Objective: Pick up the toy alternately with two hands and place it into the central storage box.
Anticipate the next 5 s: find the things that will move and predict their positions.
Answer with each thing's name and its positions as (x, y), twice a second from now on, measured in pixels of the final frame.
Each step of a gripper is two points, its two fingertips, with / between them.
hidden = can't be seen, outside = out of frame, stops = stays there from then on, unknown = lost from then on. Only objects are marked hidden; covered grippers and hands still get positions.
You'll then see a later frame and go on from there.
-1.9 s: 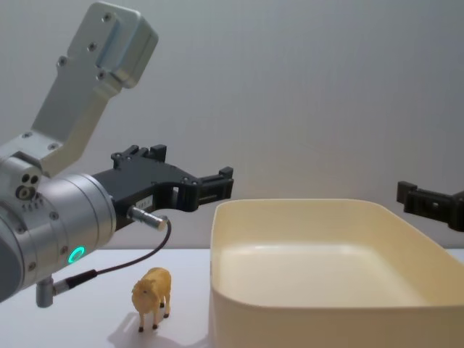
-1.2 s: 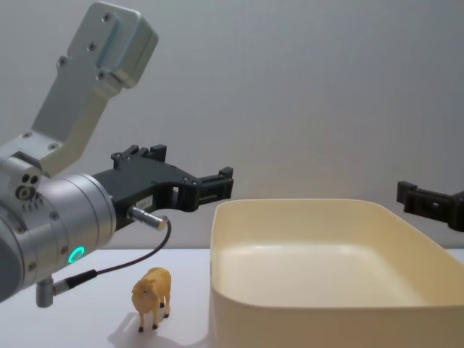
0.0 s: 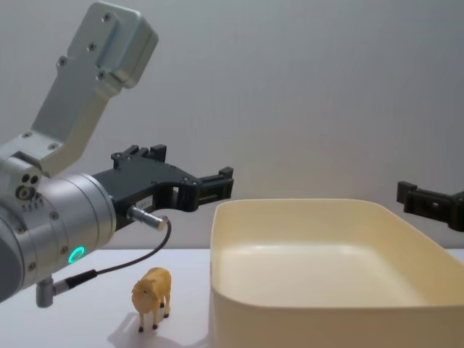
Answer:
orange toy tiger: hidden hidden hidden hidden hidden hidden hidden hidden hidden (450, 165) (360, 229)
robot's right gripper: (403, 195)/outside (404, 195)/outside (450, 210)/outside outside outside outside outside outside outside outside (370, 187)/(398, 180)

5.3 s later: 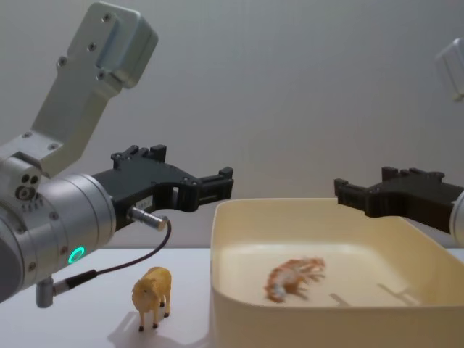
orange toy tiger: (293, 277) (290, 279) (289, 279) (289, 279) (289, 279) (289, 279) (289, 279) (289, 279) (289, 279) (286, 279) (282, 280)
black toy panther: hidden hidden hidden hidden hidden hidden hidden (463, 189) (424, 161) (388, 222) (360, 289)
robot's right gripper: (340, 191)/(383, 180) (401, 188)/(460, 175) outside outside outside outside outside outside (428, 171)/(446, 168) (368, 178)/(404, 172) (393, 168)/(449, 160)

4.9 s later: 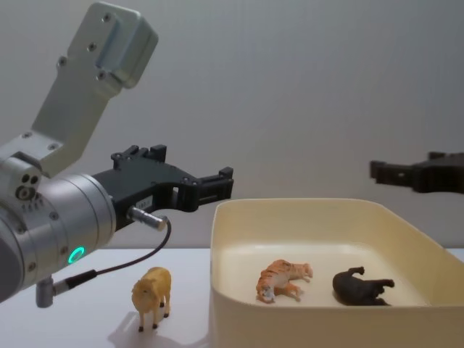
yellow toy sheep: (152, 294) (152, 294) (152, 294) (152, 294) (152, 294) (152, 294) (151, 293) (151, 286) (150, 257) (153, 209) (201, 176)
robot's left gripper: (163, 162)/(224, 184) (137, 177)/(201, 197) (84, 232)/(152, 251) (95, 275)/(157, 298) (115, 282)/(174, 305) (121, 290)/(177, 311) (130, 292)/(176, 307) (137, 293)/(166, 302) (125, 258)/(145, 262) (133, 214)/(154, 217) (181, 181)/(200, 184)
robot's right gripper: (377, 173)/(431, 164) (426, 155)/outside (441, 150)/outside (445, 148)/outside stops

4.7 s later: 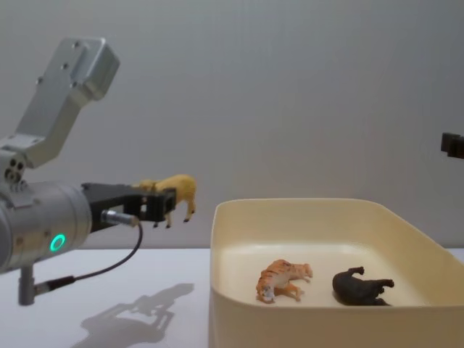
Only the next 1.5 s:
yellow toy sheep: (167, 195) (223, 163) (239, 274) (268, 297)
robot's left gripper: (149, 201)/(168, 204) (205, 169)/(223, 173) (232, 160)/(264, 168) (232, 156)/(283, 170)

